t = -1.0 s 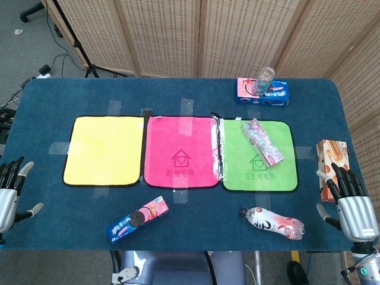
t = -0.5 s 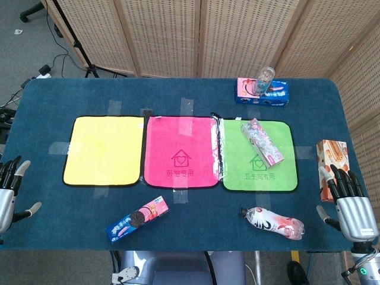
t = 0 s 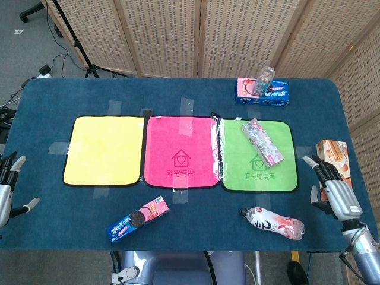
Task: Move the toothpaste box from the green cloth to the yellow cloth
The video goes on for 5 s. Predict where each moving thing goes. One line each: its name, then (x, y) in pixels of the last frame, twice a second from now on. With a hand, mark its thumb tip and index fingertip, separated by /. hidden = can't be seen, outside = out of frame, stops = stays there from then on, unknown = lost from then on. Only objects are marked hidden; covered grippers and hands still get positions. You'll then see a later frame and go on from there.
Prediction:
floral toothpaste box: (262, 142) (262, 142) (262, 142) (261, 142) (243, 144) (217, 149) (193, 154) (181, 157) (176, 158) stops
left robot hand: (38, 199)/(24, 157) (36, 197)/(23, 154) (35, 196)/(22, 154) (35, 195)/(22, 154) (34, 195)/(21, 153) (34, 195)/(20, 153) (33, 195)/(18, 153) (33, 195)/(18, 153) (32, 195)/(17, 153) (42, 192)/(31, 148) (71, 183)/(75, 141)
right robot hand: (314, 187)/(305, 157) (303, 154)/(289, 132) (294, 152)/(282, 134) (282, 151)/(271, 136) (259, 155)/(249, 140) (233, 159)/(221, 145) (210, 165)/(198, 149) (196, 169)/(183, 153) (195, 161)/(182, 144) (221, 157)/(213, 126) (303, 180)/(312, 137)

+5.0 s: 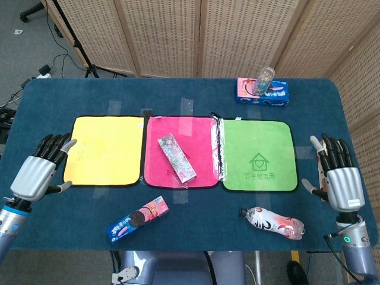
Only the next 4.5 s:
floral toothpaste box: (177, 158) (177, 158) (177, 158) (177, 158) (177, 158) (167, 157) (136, 153) (110, 153) (99, 151) (97, 150)
left robot hand: (71, 183)/(75, 141) (133, 185)/(157, 154) (175, 185)/(198, 166) (190, 184)/(213, 168) (187, 181)/(207, 172) (177, 178)/(194, 174) (145, 172)/(163, 166) (122, 171)/(137, 164) (113, 169)/(128, 151) (88, 159)/(95, 125)
right robot hand: (303, 180)/(312, 137) (317, 192)/(332, 150) (321, 189)/(338, 145) (321, 189)/(337, 145) (321, 189)/(340, 145) (322, 189)/(341, 144) (321, 190)/(338, 146) (318, 191)/(336, 148) (317, 192)/(334, 148) (316, 193)/(333, 150)

